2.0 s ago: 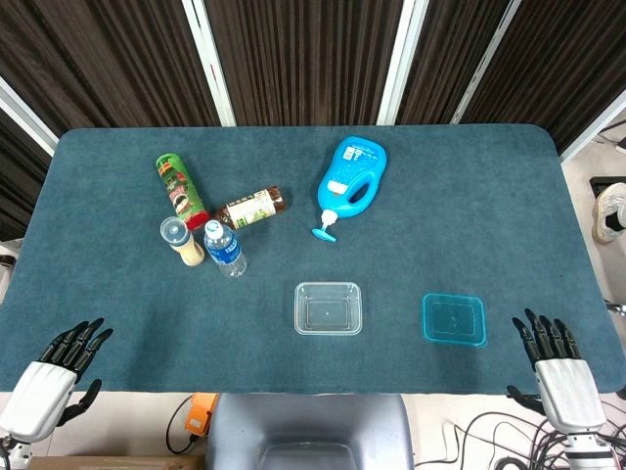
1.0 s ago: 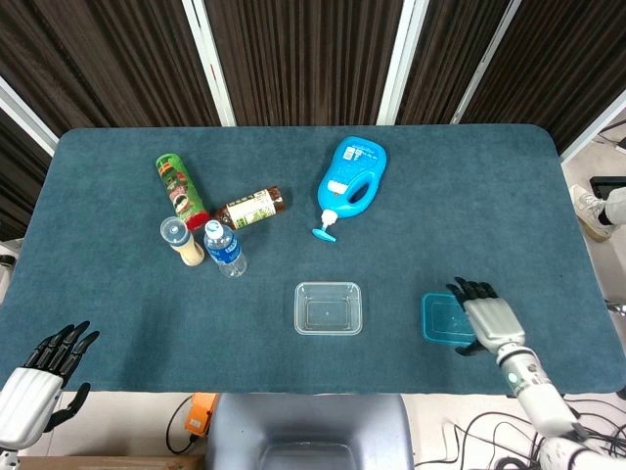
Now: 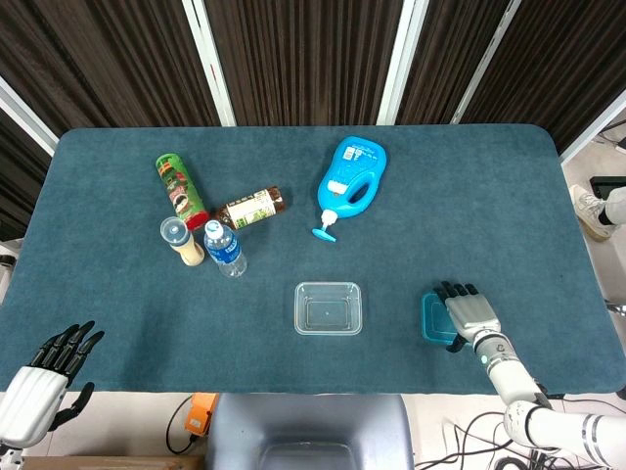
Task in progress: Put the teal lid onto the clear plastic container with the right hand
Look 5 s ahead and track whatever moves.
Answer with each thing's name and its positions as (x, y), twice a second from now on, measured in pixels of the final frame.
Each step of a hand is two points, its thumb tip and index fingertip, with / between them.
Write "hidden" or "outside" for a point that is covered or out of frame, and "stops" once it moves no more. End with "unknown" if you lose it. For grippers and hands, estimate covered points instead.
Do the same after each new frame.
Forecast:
teal lid: (454, 319) (454, 319) (454, 319) (453, 317) (450, 313) (446, 305) (410, 290) (350, 312) (341, 310) (338, 305) (336, 305)
right hand: (447, 349)/(434, 289) (451, 346)/(441, 286) (451, 346)/(443, 286) (450, 344)/(442, 286) (449, 340)/(441, 283) (445, 332)/(437, 275) (408, 321)/(402, 258) (351, 343)/(338, 278) (341, 339)/(329, 276) (338, 335)/(327, 273) (335, 334)/(325, 273)

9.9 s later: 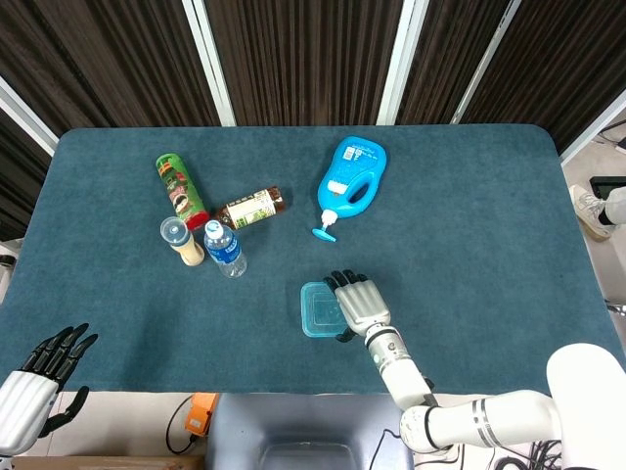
right hand: (336, 337)/(324, 279) (339, 340)/(325, 278) (334, 337)/(315, 283) (333, 341)/(318, 300) (336, 336)/(324, 298) (335, 334)/(323, 296) (333, 336)/(322, 297) (332, 337)/(320, 298) (331, 337)/(320, 299) (329, 336)/(317, 297) (323, 335)/(309, 295)

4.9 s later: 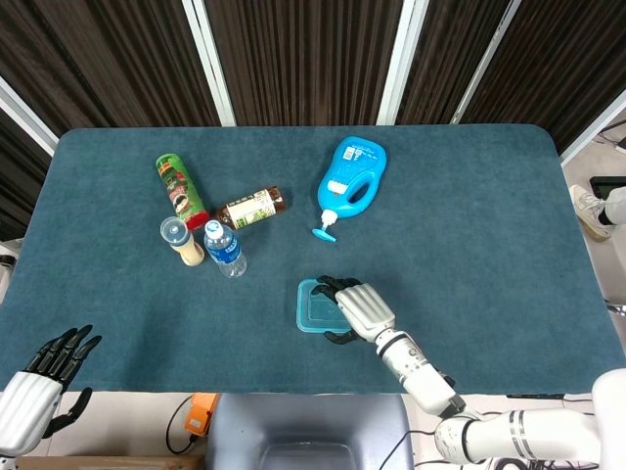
right hand: (325, 333)/(311, 293) (314, 342)/(300, 305) (315, 344)/(301, 309) (315, 345)/(301, 312) (315, 346)/(300, 312) (315, 346)/(300, 310) (308, 361)/(291, 328) (308, 362)/(291, 329) (309, 361)/(291, 327) (309, 359)/(291, 327) (315, 352)/(299, 318)

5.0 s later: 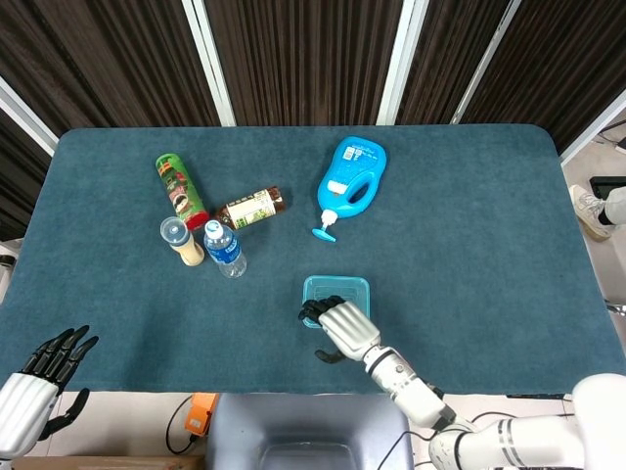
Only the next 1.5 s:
right hand: (315, 352)/(299, 318) (389, 355)/(381, 312) (463, 358)/(463, 305) (508, 359)/(513, 302)

